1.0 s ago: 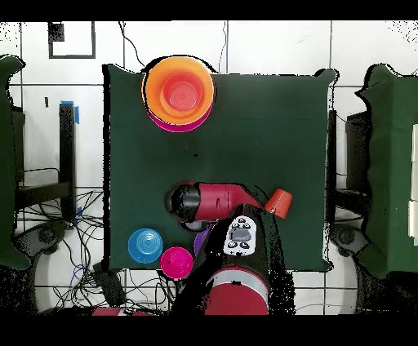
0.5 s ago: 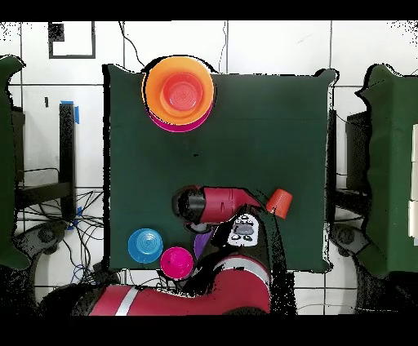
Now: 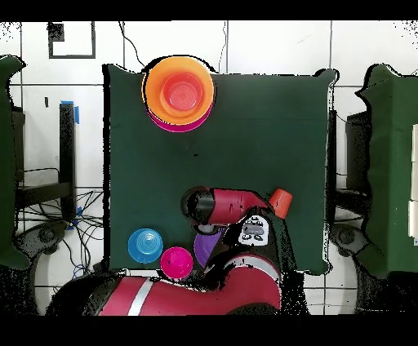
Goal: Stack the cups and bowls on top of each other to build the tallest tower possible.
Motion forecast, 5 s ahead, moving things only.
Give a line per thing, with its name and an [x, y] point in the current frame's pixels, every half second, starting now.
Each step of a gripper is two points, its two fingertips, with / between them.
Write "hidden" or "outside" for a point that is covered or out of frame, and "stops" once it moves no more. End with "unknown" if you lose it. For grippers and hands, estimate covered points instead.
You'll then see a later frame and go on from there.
purple bowl: [221, 249] [221, 249] [221, 249] [221, 249] [221, 249] [219, 251] [217, 253] [220, 256] [223, 257] [234, 256] [248, 253]
gripper: [215, 219]/[227, 222] [219, 221]/[231, 223] [222, 216]/[233, 221] [225, 211]/[234, 218] [224, 214]/[232, 222] [217, 222]/[226, 230] [209, 230]/[218, 238] [212, 233]/[215, 236] [213, 236]/[213, 236] [216, 237]/[216, 237] [229, 237]/[229, 237]

